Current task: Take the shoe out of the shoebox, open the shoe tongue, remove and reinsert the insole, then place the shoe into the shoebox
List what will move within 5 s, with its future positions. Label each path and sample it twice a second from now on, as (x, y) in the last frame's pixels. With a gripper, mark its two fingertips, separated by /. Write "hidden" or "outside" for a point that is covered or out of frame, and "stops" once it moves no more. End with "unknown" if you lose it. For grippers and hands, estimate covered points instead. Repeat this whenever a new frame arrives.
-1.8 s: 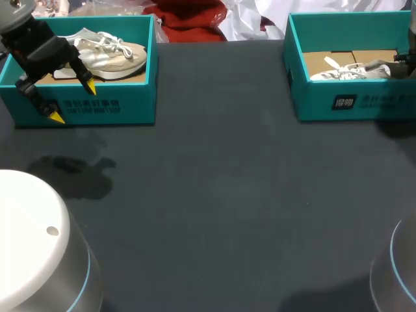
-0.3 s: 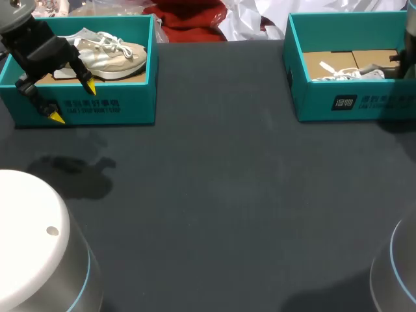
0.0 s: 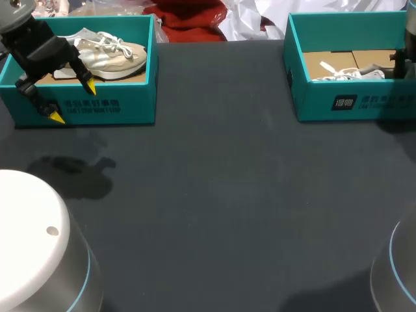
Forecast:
robot's left gripper: (91, 97)/(64, 122) (91, 97)/(64, 122) (91, 97)/(64, 122) (91, 97)/(64, 122) (91, 97)/(64, 122) (79, 84)/(47, 107) (62, 67)/(25, 79) (52, 55)/(15, 60) (49, 46)/(13, 48) (42, 31)/(7, 31) (45, 27)/(13, 28)
robot's right gripper: (401, 84)/outside (399, 76)/outside (400, 60)/outside (396, 54)/outside (387, 57)/outside stops

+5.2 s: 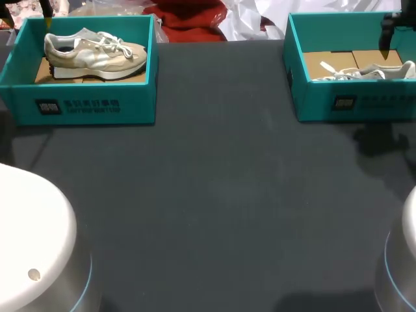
robot's left gripper: (46, 25)/(13, 26) (59, 34)/(28, 33) (60, 40)/(34, 39) (62, 47)/(35, 46) (62, 53)/(36, 52) (61, 59)/(40, 58) (55, 62)/(44, 61) (51, 59)/(45, 58) (43, 44)/(36, 44) (30, 19)/(23, 18) outside

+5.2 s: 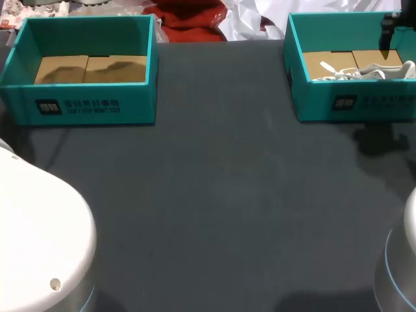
beige sneaker with white laces: hidden hidden (115, 31) (147, 75) (172, 109) (187, 130) (218, 152) (226, 162) (233, 177) (234, 184) (231, 184)
robot's left gripper: outside outside (56, 36)/(48, 35) (79, 80)/(70, 79) (103, 103)/(94, 102) (120, 126)/(112, 125) (151, 143)/(143, 141) (163, 158)/(156, 157) (176, 171)/(169, 170) (175, 178)/(168, 177) (169, 181)/(162, 180)

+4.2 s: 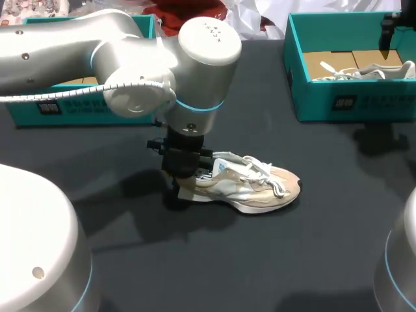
robot's left gripper: (176, 175)/(169, 174) (173, 178)/(166, 178) (169, 183)/(162, 182) (178, 181)/(155, 179) (172, 165)/(133, 169) (156, 155)/(118, 166) (138, 141)/(106, 163) (133, 139)/(113, 168) (125, 148)/(113, 177) (126, 152)/(117, 179) (126, 164)/(121, 192)

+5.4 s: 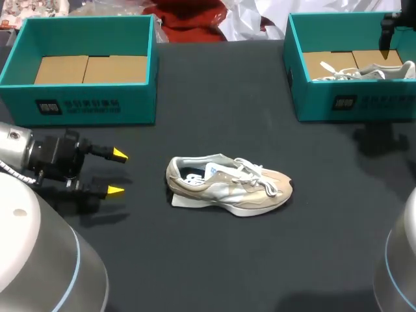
robot's left gripper: (125, 163)/(122, 191) (127, 169)/(125, 199) (127, 170)/(127, 198) (139, 170)/(138, 198) (153, 169)/(153, 197) (164, 169)/(163, 197) (173, 171)/(171, 198) (184, 171)/(181, 198) (189, 171)/(183, 198) (193, 172)/(188, 200) (198, 173)/(194, 199)

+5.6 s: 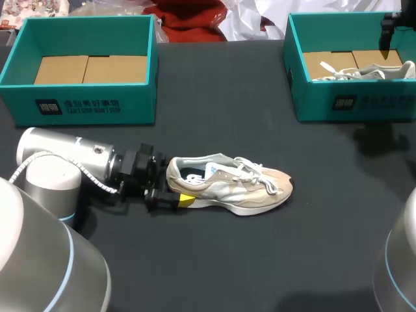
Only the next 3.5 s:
robot's right gripper: (386, 58)/outside (386, 58)/outside (356, 63)/(397, 64) (303, 92)/(345, 94) (265, 106)/(307, 106) (262, 106)/(304, 109) (225, 134)/(266, 137) (213, 138)/(253, 140)

